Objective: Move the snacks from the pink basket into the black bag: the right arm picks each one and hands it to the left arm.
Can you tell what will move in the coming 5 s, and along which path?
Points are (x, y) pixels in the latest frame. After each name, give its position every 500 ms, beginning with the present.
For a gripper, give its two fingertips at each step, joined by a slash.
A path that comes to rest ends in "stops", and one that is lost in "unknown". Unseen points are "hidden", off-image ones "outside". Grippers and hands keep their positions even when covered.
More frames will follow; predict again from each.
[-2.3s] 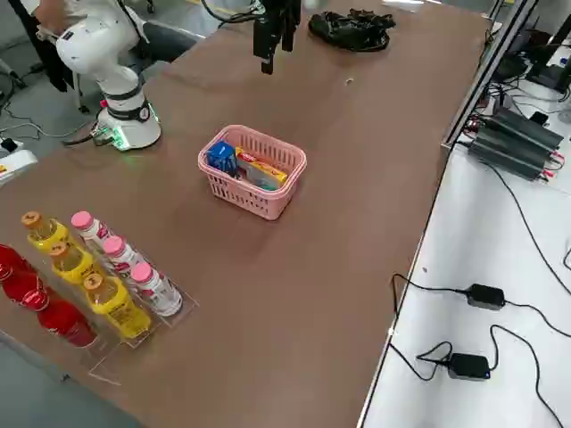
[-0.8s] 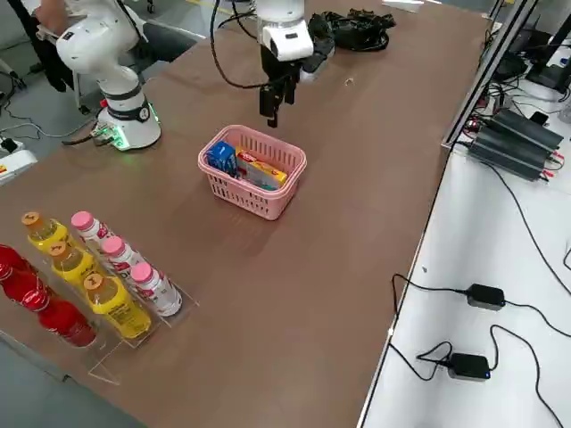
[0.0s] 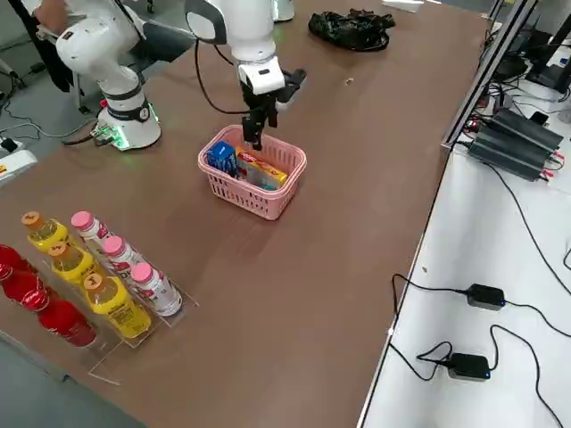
robot's right gripper: (259, 148)/(273, 127) (238, 162)/(254, 140) (219, 164)/(237, 143) (214, 159)/(233, 140) (223, 150)/(241, 131) (219, 153)/(236, 135) (212, 159)/(230, 142) (211, 163)/(229, 145) (213, 163)/(231, 145) stops

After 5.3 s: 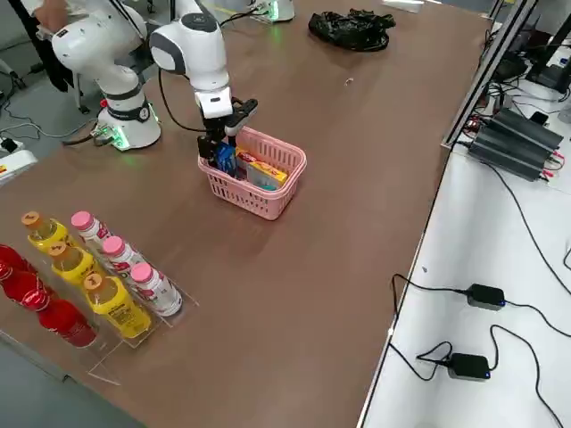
blue snack box: (224, 164) (224, 164) (224, 164) (224, 164) (223, 162) (223, 159) (222, 156) (230, 139) (240, 119) (257, 96) (285, 69)
robot's right gripper: (215, 164)/(233, 147) (216, 165)/(233, 148) (217, 165)/(232, 151) (219, 164)/(230, 153) (220, 164)/(230, 153) (218, 162)/(228, 152) (218, 157)/(228, 147) (226, 139)/(236, 130) (237, 110)/(246, 101) (251, 85)/(260, 74) (283, 55)/(292, 41)

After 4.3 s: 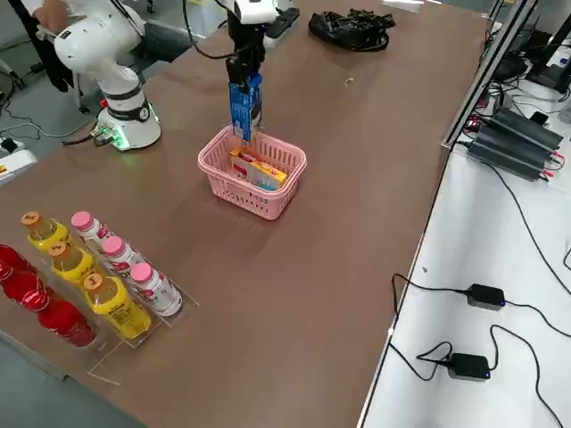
blue snack box: (246, 107) (274, 80) (302, 53) (326, 32) (338, 22) hidden hidden hidden hidden hidden hidden
robot's right gripper: (245, 93)/(254, 82) (269, 70)/(278, 57) (302, 43)/(310, 28) (321, 30)/(330, 15) (335, 16)/(344, 1) outside outside outside outside stops

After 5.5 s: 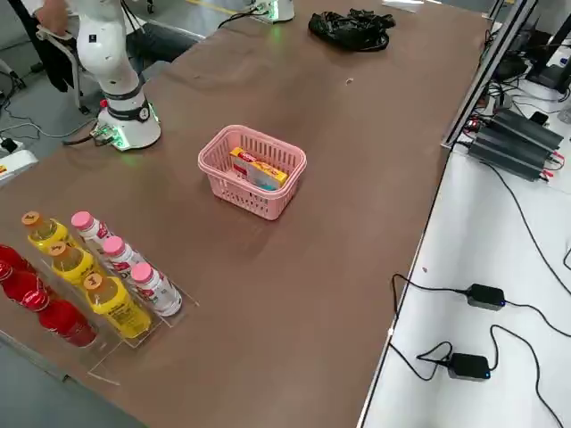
robot's left gripper: outside outside outside outside (376, 5)/outside (368, 15)/(362, 7) (371, 16)/(364, 6) (385, 8)/outside outside outside outside
robot's right gripper: outside outside outside (351, 1)/outside (341, 39)/(353, 17) (313, 73)/(326, 57) (293, 105)/(308, 88) (278, 133)/(292, 114) (266, 147)/(280, 128) (259, 156)/(275, 137) (258, 159)/(274, 140)

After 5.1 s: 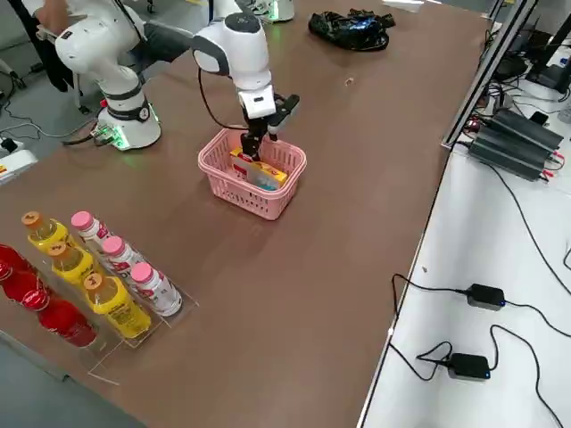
robot's right gripper: (257, 160)/(273, 141) (254, 168)/(271, 149) (255, 173)/(270, 155) (254, 180)/(269, 163) (249, 182)/(264, 165) (243, 181)/(259, 165) (242, 175)/(258, 158) (243, 171)/(258, 154) (243, 170)/(258, 155) (244, 172)/(258, 157) (245, 175)/(258, 160)

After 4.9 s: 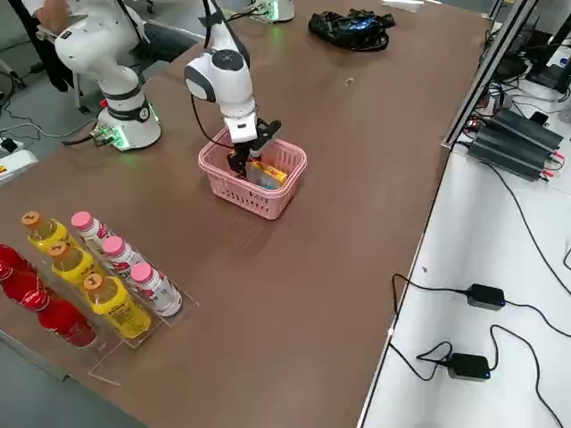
yellow and grey snack box: (260, 170) (259, 171) (258, 172) (257, 172) (258, 170) (259, 165) (260, 161) (261, 160) (261, 158) (257, 159) (253, 159)
robot's right gripper: (245, 175)/(258, 160) (245, 175)/(258, 161) (247, 174)/(257, 163) (250, 172)/(255, 166) (251, 170)/(255, 166) (251, 169)/(255, 165) (254, 159)/(258, 154) (258, 154)/(261, 148) (255, 155)/(258, 150) (249, 158)/(252, 153) (246, 157)/(249, 152)

